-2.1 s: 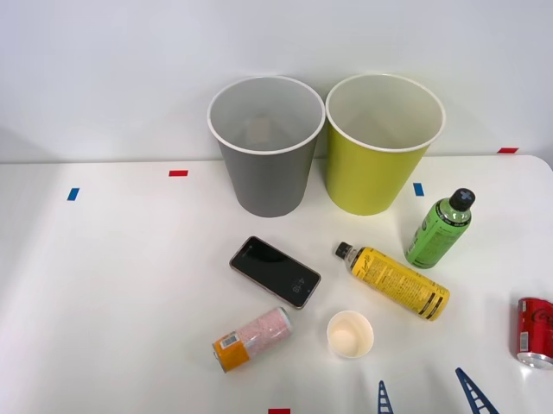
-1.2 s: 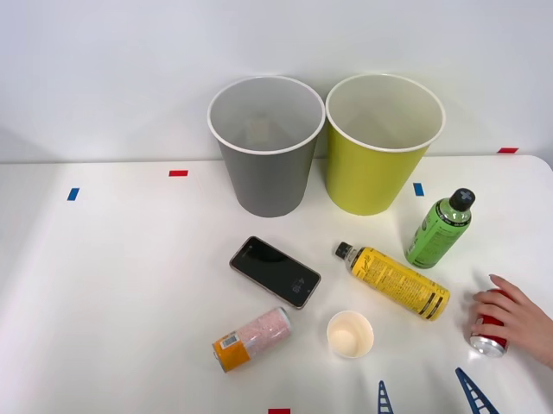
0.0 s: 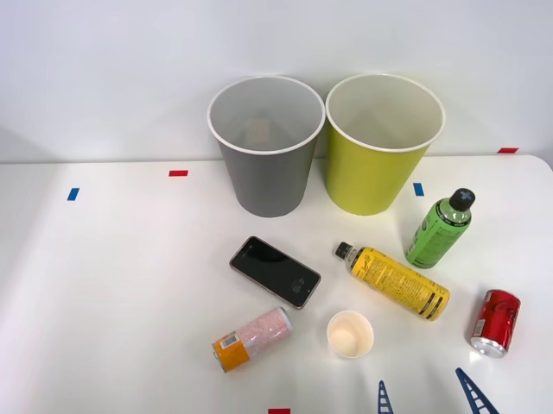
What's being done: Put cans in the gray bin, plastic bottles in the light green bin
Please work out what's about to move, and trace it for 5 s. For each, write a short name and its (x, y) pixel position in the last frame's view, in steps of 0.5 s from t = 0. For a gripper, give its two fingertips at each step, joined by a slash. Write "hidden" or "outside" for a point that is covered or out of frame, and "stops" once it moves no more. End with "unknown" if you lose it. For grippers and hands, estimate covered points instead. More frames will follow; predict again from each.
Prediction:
robot's right gripper: (385, 385)/(457, 374) (385, 385)/(457, 374) (385, 385)/(457, 374) (385, 385)/(457, 374) (385, 385)/(457, 374) (385, 385)/(457, 374) (385, 385)/(457, 374) (392, 389)/(463, 379) (408, 352)/(480, 343) (442, 324)/(514, 322) (475, 344)/(541, 365)

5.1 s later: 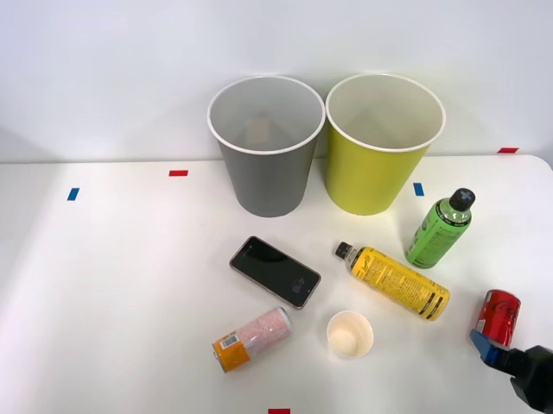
robot's right gripper: (477, 333)/(543, 357) (495, 321)/outside (497, 280)/outside (510, 294)/outside (500, 295)/outside (489, 292)/outside (485, 293)/(547, 327) (482, 296)/(543, 329) (475, 299)/(536, 330) (475, 307)/(536, 338) (472, 307)/(532, 339)

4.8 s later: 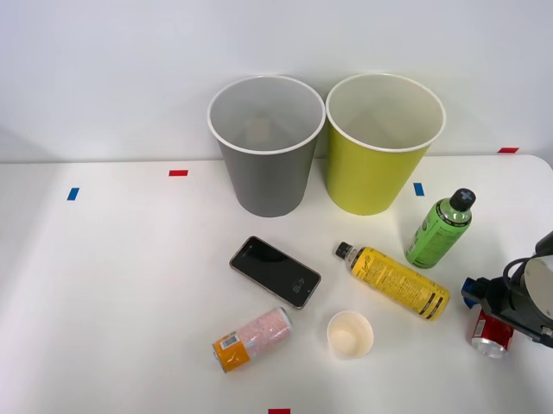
red cola can: (496, 323) (496, 323) (496, 323) (496, 323) (512, 310) (539, 302) (484, 244) (407, 171) (321, 107) (280, 75) hidden
robot's right gripper: (473, 307)/(534, 338) (469, 309)/(528, 340) (476, 310)/(511, 328) (492, 312)/(494, 313) (502, 295)/(505, 296) (528, 285)/(531, 285) (466, 225)/(468, 224) (384, 153)/(386, 151) (304, 86)/(306, 85) (265, 56)/(266, 55) (240, 51)/(242, 51)

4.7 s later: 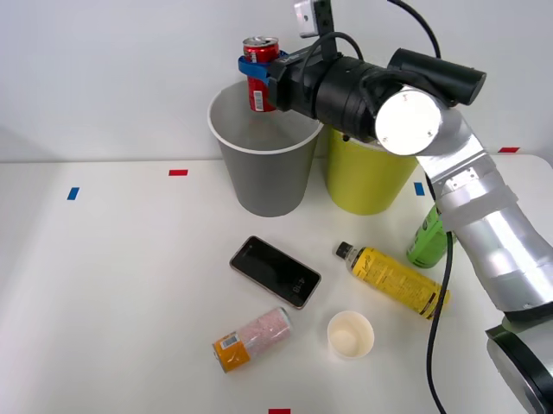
robot's right gripper: (249, 55)/(251, 55) (234, 54)/(246, 48) (218, 63)/(266, 42) (260, 87)/(313, 59) (368, 145)/(426, 116) (444, 176)/(510, 167) (462, 209)/(527, 215) (477, 234)/(544, 249) (476, 238)/(548, 250) (478, 250)/(550, 265) (459, 291)/(529, 301)

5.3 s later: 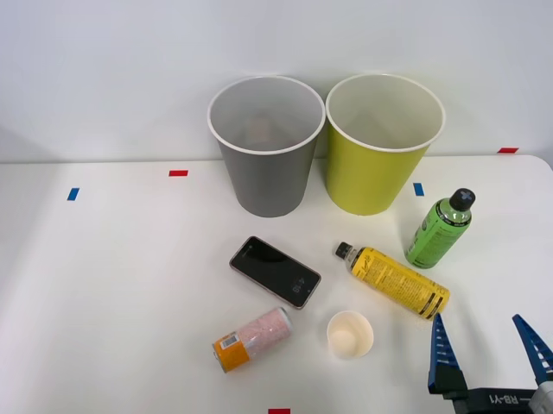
robot's right gripper: (441, 318)/(514, 320) (403, 382)/(475, 373) (394, 387)/(467, 375) (395, 400)/(468, 389) stops

